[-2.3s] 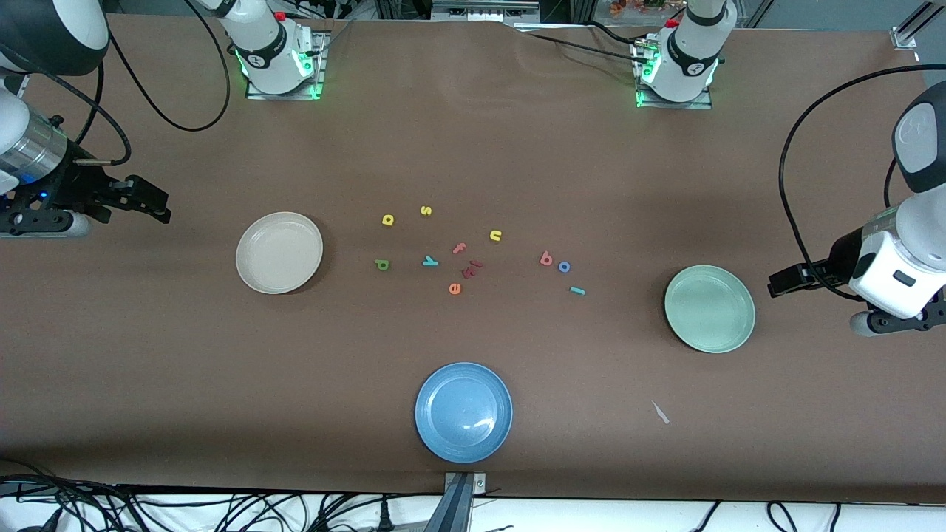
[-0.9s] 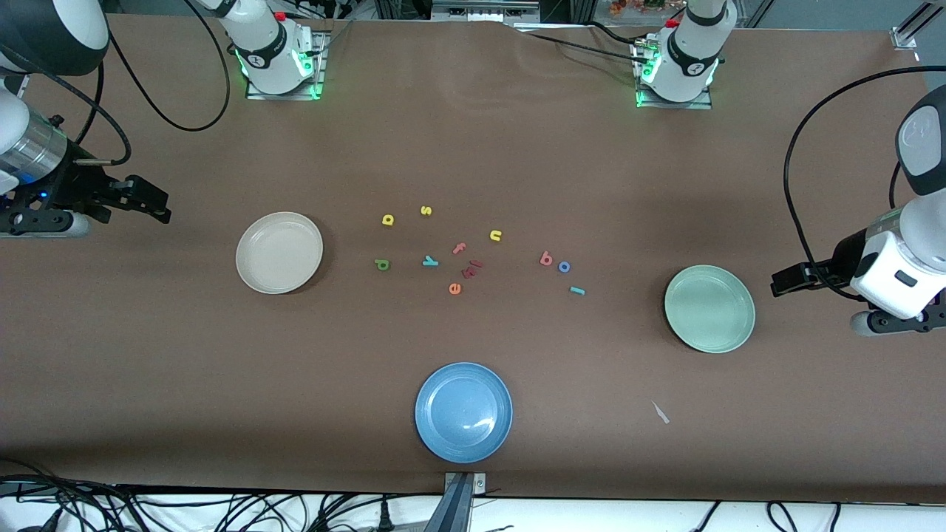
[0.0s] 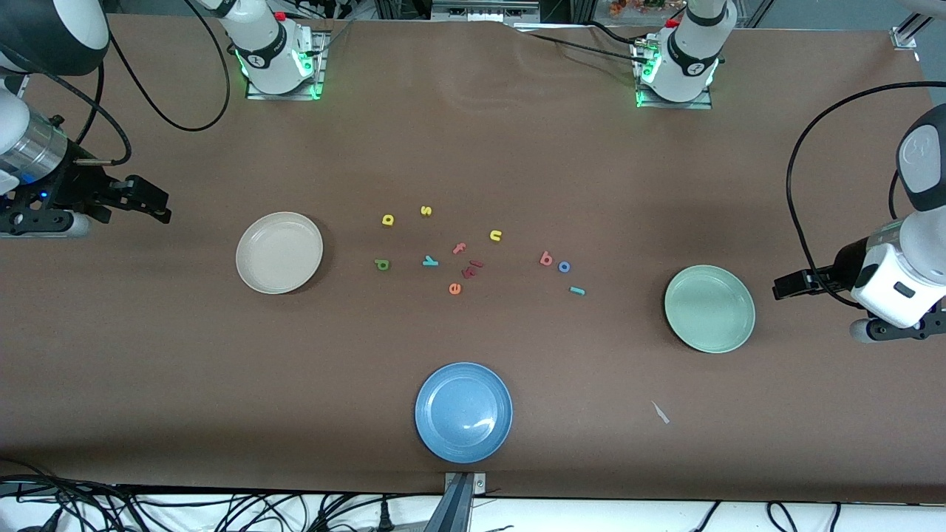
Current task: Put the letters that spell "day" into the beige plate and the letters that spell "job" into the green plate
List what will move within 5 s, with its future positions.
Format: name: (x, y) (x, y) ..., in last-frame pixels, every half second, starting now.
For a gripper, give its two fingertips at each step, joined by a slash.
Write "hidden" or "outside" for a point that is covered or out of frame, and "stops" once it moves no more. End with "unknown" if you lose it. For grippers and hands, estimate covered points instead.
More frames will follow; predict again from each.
robot's left gripper: (776, 293)/(829, 286) (776, 293)/(829, 286) (771, 294)/(823, 287) (766, 294)/(818, 288) (766, 294)/(819, 288) (765, 294)/(817, 288) (728, 296)/(778, 290) (692, 299)/(739, 290) (647, 303)/(689, 286) (611, 312)/(642, 289) (574, 301)/(600, 277)
robot's right gripper: (113, 219)/(168, 219) (114, 219)/(168, 219) (114, 219)/(168, 219) (114, 219)/(168, 219) (127, 220)/(181, 218) (170, 225)/(222, 227) (250, 235)/(296, 245) (330, 251)/(365, 275) (355, 253)/(381, 282) (366, 252)/(386, 284) (370, 251)/(386, 283)

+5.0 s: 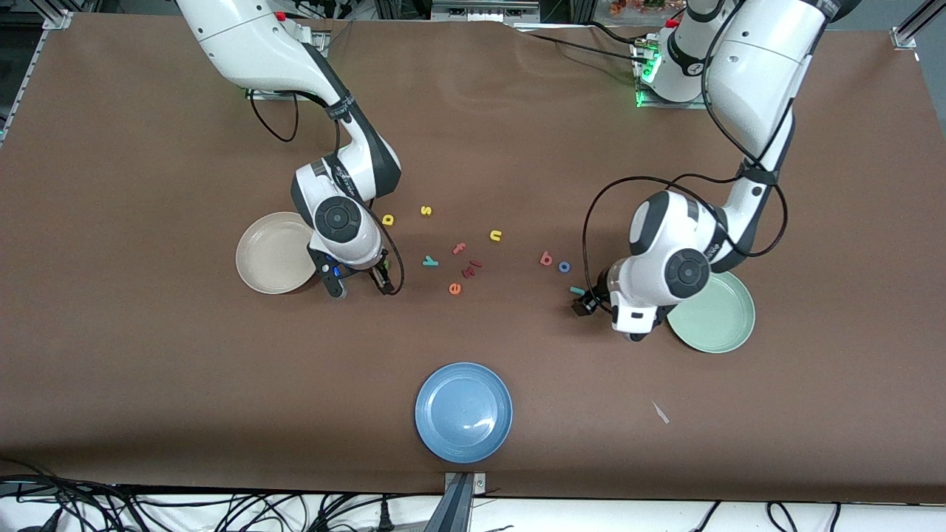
green letter d: (381, 265) hidden hidden hidden hidden hidden hidden hidden hidden (272, 257) (272, 257)
teal letter j: (578, 290) (578, 290) (578, 290) (580, 290) (610, 294) hidden hidden hidden hidden (705, 285) (705, 285)
robot's left gripper: (575, 302)/(601, 278) (569, 299)/(589, 280) (573, 303)/(586, 286) (576, 297)/(579, 292) (607, 302)/(609, 300) (682, 291)/(685, 290) (712, 289)/(716, 288) (672, 301)/(703, 291) (585, 279)/(621, 263) (554, 267)/(582, 245) (552, 278)/(574, 253)
robot's right gripper: (369, 250)/(386, 283) (373, 254)/(385, 278) (378, 252)/(389, 276) (383, 262)/(388, 271) (362, 267)/(367, 276) (304, 262)/(312, 271) (269, 253)/(279, 260) (267, 243)/(295, 263) (323, 223)/(352, 247) (360, 209)/(380, 238) (382, 204)/(398, 231)

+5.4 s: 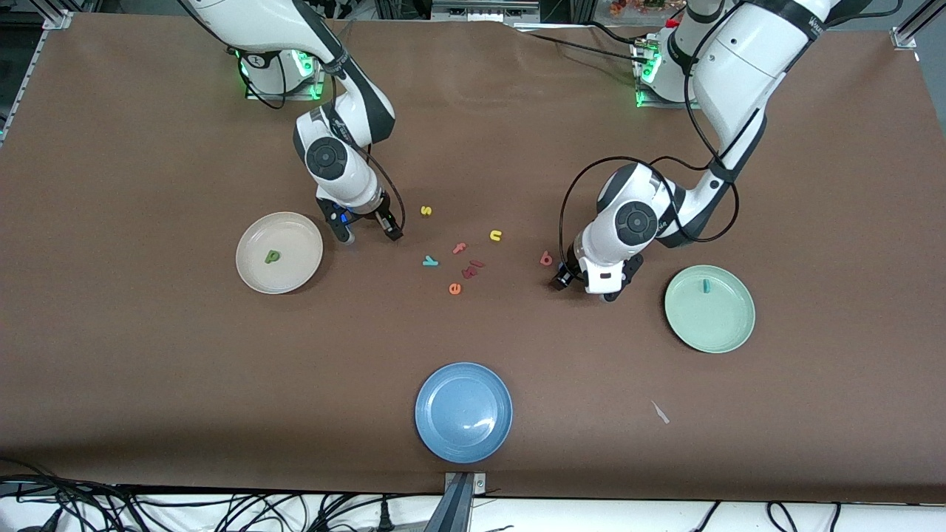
robot's left gripper: (555, 280)/(573, 257) (556, 275)/(567, 261) (558, 272)/(565, 265) (615, 286)/(622, 280) (695, 281)/(704, 276) (688, 287)/(696, 282) (673, 301)/(700, 285) (556, 271)/(591, 256) (537, 262)/(562, 250) (535, 259)/(556, 249) (538, 264)/(556, 255)
robot's right gripper: (383, 207)/(398, 232) (390, 219)/(396, 229) (364, 223)/(371, 233) (297, 234)/(306, 242) (291, 234)/(300, 242) (284, 228)/(311, 251) (341, 213)/(367, 239) (395, 202)/(414, 231) (403, 200)/(418, 230) (414, 216)/(429, 246) (425, 254)/(439, 283)

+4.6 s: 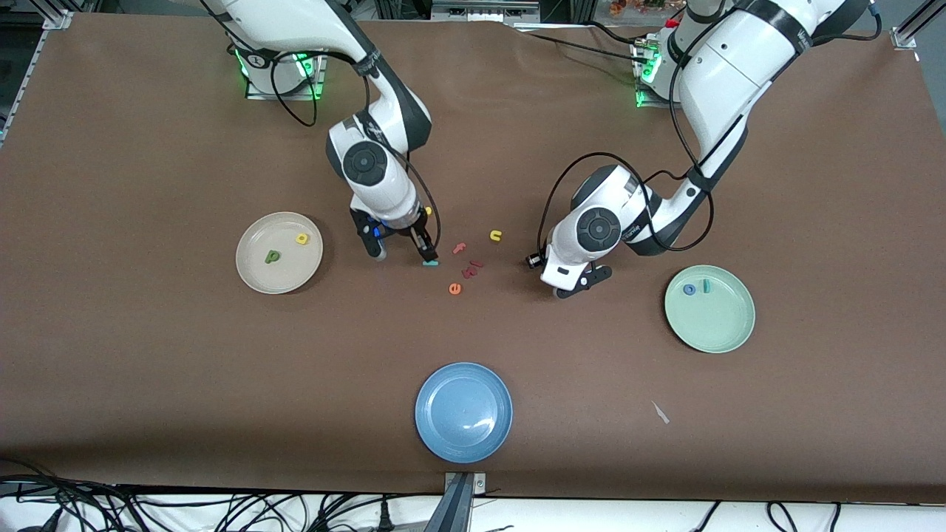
teal letter y: (430, 262) hidden hidden hidden hidden hidden hidden hidden hidden (285, 235) (285, 235)
robot's left gripper: (536, 259)/(555, 250) (537, 265)/(554, 256) (539, 264)/(548, 258) (578, 285)/(587, 279) (685, 292)/(695, 286) (719, 294)/(730, 289) (725, 311)/(740, 304) (723, 333)/(760, 319) (706, 322)/(751, 312) (712, 314)/(761, 301) (729, 312)/(778, 295)
robot's right gripper: (419, 226)/(434, 256) (426, 254)/(440, 283) (424, 248)/(439, 276) (429, 257)/(435, 270) (410, 262)/(415, 270) (335, 257)/(342, 265) (276, 235)/(284, 241) (273, 228)/(290, 243) (251, 218)/(288, 242) (173, 233)/(224, 238) (121, 235)/(179, 230)

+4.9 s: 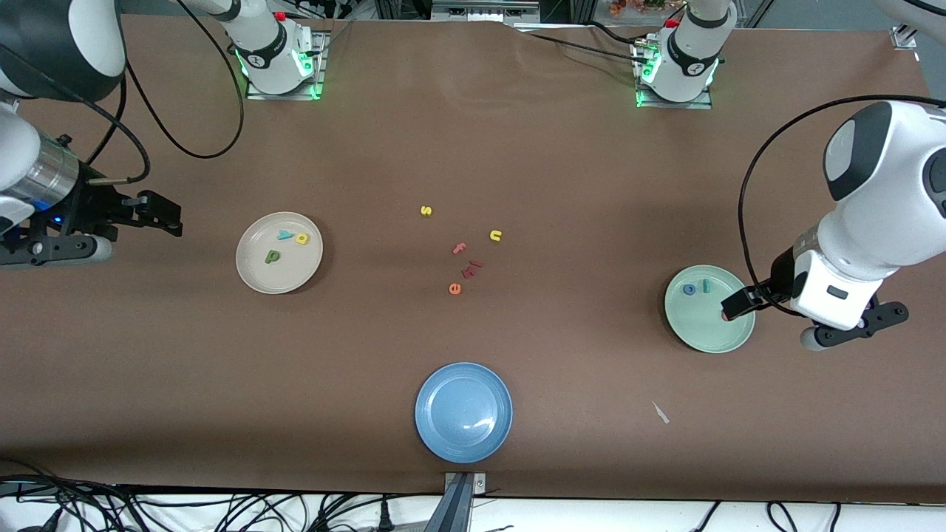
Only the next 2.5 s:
robot's left gripper: (727, 313)/(776, 297) (739, 305)/(788, 287) (758, 291)/(809, 277) (766, 272)/(819, 258) (766, 276)/(818, 261) (769, 279)/(820, 264)
robot's right gripper: (120, 236)/(179, 231) (132, 235)/(187, 230) (134, 236)/(189, 231) (125, 222)/(181, 219) (124, 201)/(178, 206) (119, 199)/(172, 202)

